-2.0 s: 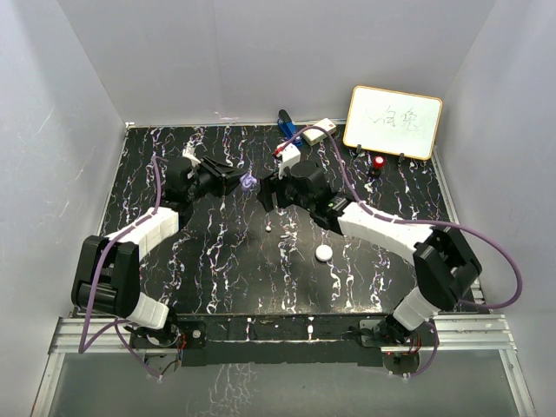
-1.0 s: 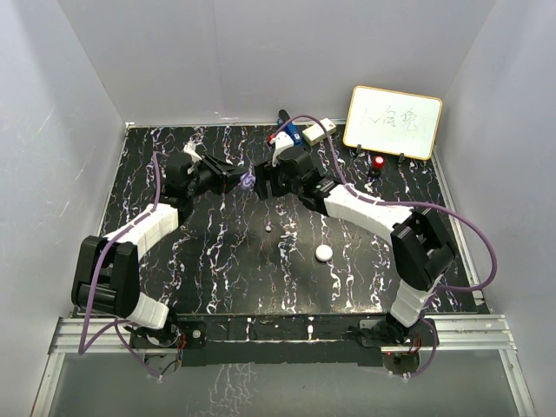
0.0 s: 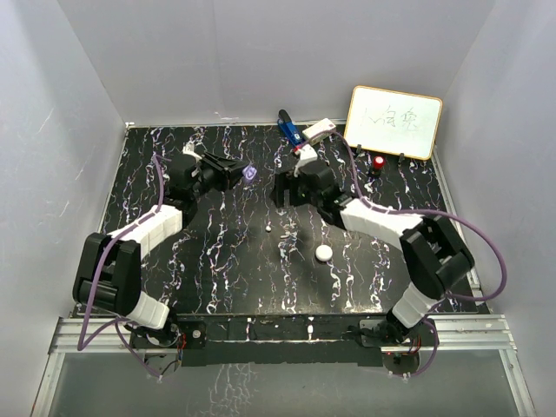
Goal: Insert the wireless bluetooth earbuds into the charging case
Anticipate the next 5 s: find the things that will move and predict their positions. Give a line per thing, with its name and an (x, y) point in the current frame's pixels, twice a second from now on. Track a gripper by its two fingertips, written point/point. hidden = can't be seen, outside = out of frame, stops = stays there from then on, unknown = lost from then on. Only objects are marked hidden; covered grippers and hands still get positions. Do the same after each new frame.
purple charging case: (249, 173) (266, 175) (271, 172) (268, 174) (266, 175) (254, 191) stops
robot's left gripper: (248, 168)/(248, 163) (266, 174)/(266, 169) (267, 169)/(267, 165) (268, 170)/(268, 165) (264, 177)/(263, 172) (244, 190)/(245, 186) (246, 190)/(248, 187) (244, 189)/(250, 182) (230, 189)/(244, 173) (221, 177)/(237, 161) (222, 185)/(238, 169)
robot's right gripper: (270, 195)/(292, 189) (269, 190)/(291, 181) (266, 185)/(289, 176) (270, 177)/(296, 169) (288, 175)/(317, 170) (292, 189)/(321, 183) (289, 210)/(315, 205) (294, 227)/(320, 223) (305, 242)/(333, 240) (311, 250)/(338, 249) (311, 256)/(336, 255)

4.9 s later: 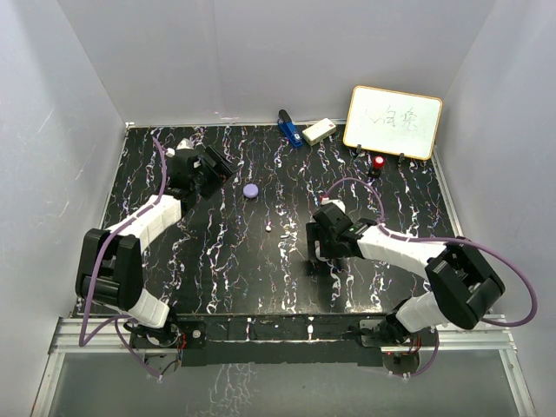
white charging case: (323, 253) hidden hidden hidden (261, 199) (258, 199) hidden (255, 190) hidden (253, 187) (253, 187)
robot's left gripper: (222, 184)/(238, 168) (223, 187)/(238, 170) (232, 185)/(245, 170) (243, 192)/(252, 181) (245, 197)/(251, 189) (252, 198)/(257, 192) (252, 197)/(257, 191) (246, 190)/(251, 184) (249, 187)/(254, 183) stops
robot's right gripper: (311, 256)/(336, 254) (313, 256)/(331, 254) (308, 249)/(323, 245) (265, 213)/(277, 205) (256, 205)/(267, 196) (253, 206)/(263, 196) (251, 202)/(261, 192) (248, 197)/(258, 189) stops

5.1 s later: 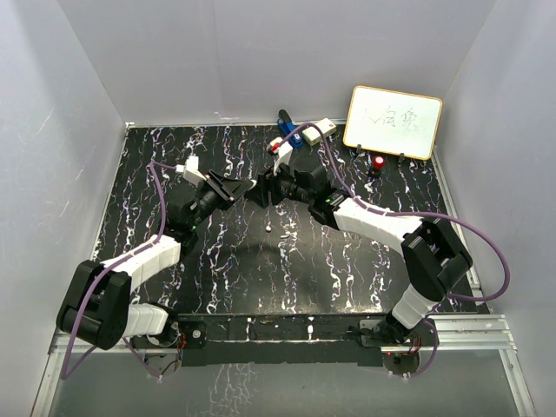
white charging case: (253, 187) (251, 189) (258, 184) (262, 181) (264, 182) (266, 182) (260, 178) (249, 171) (230, 171) stops
robot's left gripper: (250, 184)/(252, 182) (247, 185)/(249, 182) (254, 180)/(256, 177) (259, 177)/(260, 174) (261, 178)/(262, 175) (263, 177)/(264, 174) (264, 176)/(264, 173) (244, 167)/(244, 163) (226, 167)/(225, 164) (222, 170)/(222, 167) (222, 171)/(222, 167)
robot's right gripper: (246, 194)/(256, 186) (255, 190)/(277, 177) (271, 180)/(297, 172) (271, 183)/(297, 177) (270, 188)/(296, 182) (268, 190)/(294, 184) (267, 190)/(293, 184) (273, 201)/(299, 195) (265, 226)/(288, 216) (270, 225)/(289, 216) (279, 226)/(292, 223)

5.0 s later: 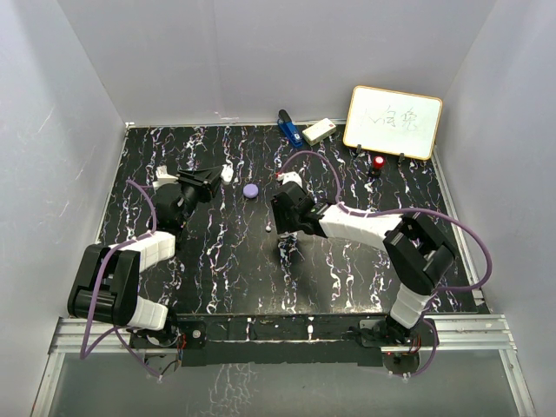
robot's right gripper: (279, 226)/(292, 223) (283, 234)/(295, 232) (283, 234)/(293, 233) (282, 234)/(293, 233) (286, 235)/(299, 234) (291, 234)/(304, 232) (293, 234)/(306, 232) (295, 234)/(308, 232) (302, 224)/(316, 222) (301, 217)/(314, 215) (296, 216)/(309, 214)

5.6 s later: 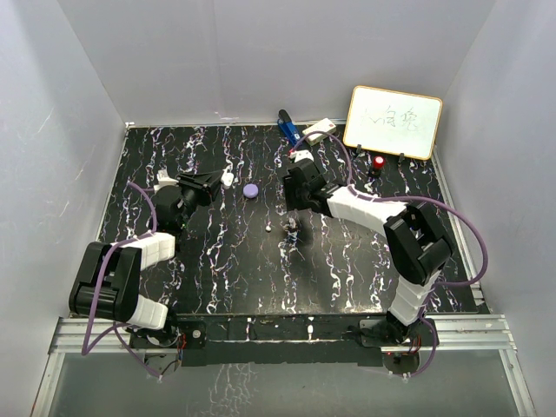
white charging case: (227, 179) (227, 179) (227, 179) (227, 179) (227, 179) (227, 179) (228, 179) (231, 177) (239, 176) (251, 177) (257, 178)
white earbud: (292, 229) (292, 229) (292, 229) (292, 229) (292, 229) (292, 229) (292, 229) hidden hidden (261, 172) (263, 175)
robot's left gripper: (222, 175)/(222, 171) (222, 175)/(222, 171) (222, 175)/(222, 171) (222, 175)/(222, 171) (222, 175)/(222, 171) (222, 175)/(222, 171) (222, 175)/(222, 171) (227, 175)/(226, 171) (240, 174)/(238, 170) (249, 175)/(247, 170) (259, 177)/(257, 172)
robot's right gripper: (289, 203)/(302, 201) (284, 211)/(296, 207) (287, 218)/(298, 214) (288, 221)/(298, 217) (287, 222)/(296, 218) (290, 221)/(296, 219) (291, 220)/(295, 219) (280, 193)/(284, 191) (266, 180)/(270, 177) (260, 172)/(264, 169) (264, 176)/(268, 173)

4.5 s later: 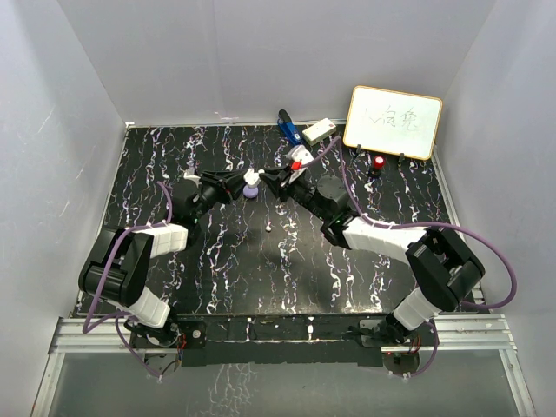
white charging case: (252, 177) (257, 178) (262, 180) (263, 181) (264, 182) (264, 182) (265, 182) (265, 180) (257, 180) (235, 177) (214, 174)
white earbud: (261, 172) (264, 175) (266, 175) (267, 177) (267, 179) (268, 180) (271, 178) (269, 191) (249, 213) (233, 218) (233, 218)
robot's left gripper: (249, 175)/(248, 171) (259, 177)/(258, 173) (261, 177)/(260, 173) (263, 179)/(262, 175) (264, 179)/(263, 174) (264, 179)/(263, 174) (264, 179)/(263, 174) (264, 177)/(263, 173) (261, 183)/(260, 178) (229, 169)/(227, 165) (199, 172)/(197, 168)
robot's right gripper: (260, 173)/(264, 169) (264, 176)/(268, 172) (265, 175)/(269, 171) (266, 175)/(269, 171) (265, 177)/(268, 174) (266, 178)/(269, 174) (267, 181)/(269, 178) (268, 183)/(269, 181) (276, 175)/(278, 173) (272, 184)/(281, 179) (238, 207)/(251, 200)

